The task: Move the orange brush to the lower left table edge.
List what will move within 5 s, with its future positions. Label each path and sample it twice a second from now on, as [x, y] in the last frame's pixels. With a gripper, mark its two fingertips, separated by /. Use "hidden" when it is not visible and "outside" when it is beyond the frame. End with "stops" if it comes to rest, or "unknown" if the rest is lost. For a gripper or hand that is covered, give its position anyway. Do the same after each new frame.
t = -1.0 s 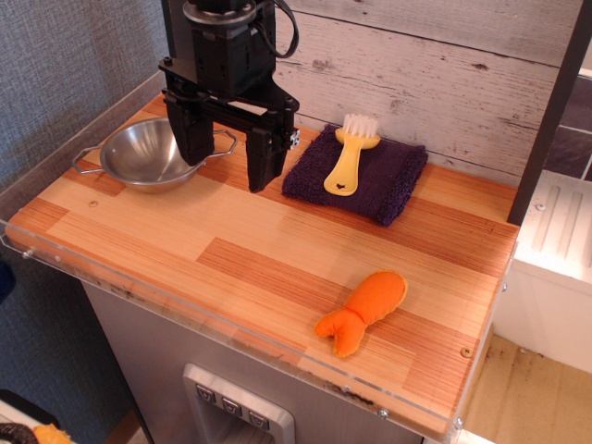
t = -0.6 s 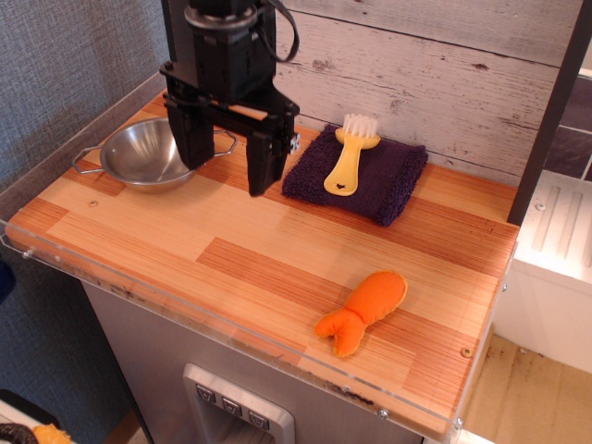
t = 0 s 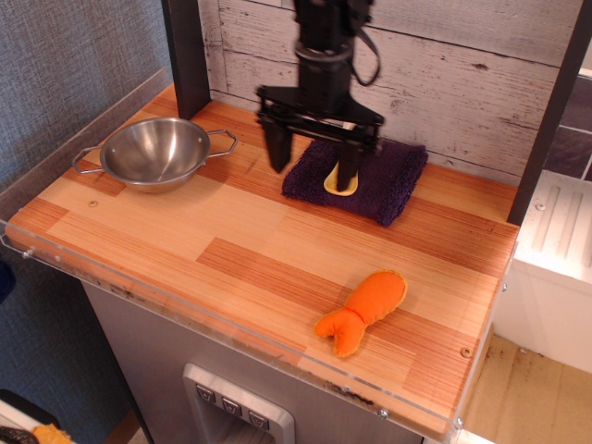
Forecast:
yellow-orange brush with white bristles: [352, 154] [353, 155] [358, 159] [289, 151] [221, 143] [148, 168] [114, 209] [129, 224] [137, 228] [145, 229] [148, 231]
black robot gripper: [279, 170]/[342, 190] [323, 170]/[379, 186] [343, 170]/[371, 179] [275, 159]/[301, 169] [206, 149]/[231, 158] [129, 174]/[154, 186] [92, 216]/[117, 231] [111, 231]/[133, 246] [119, 235]/[142, 250] [117, 239]/[146, 255] [106, 215]/[154, 239]

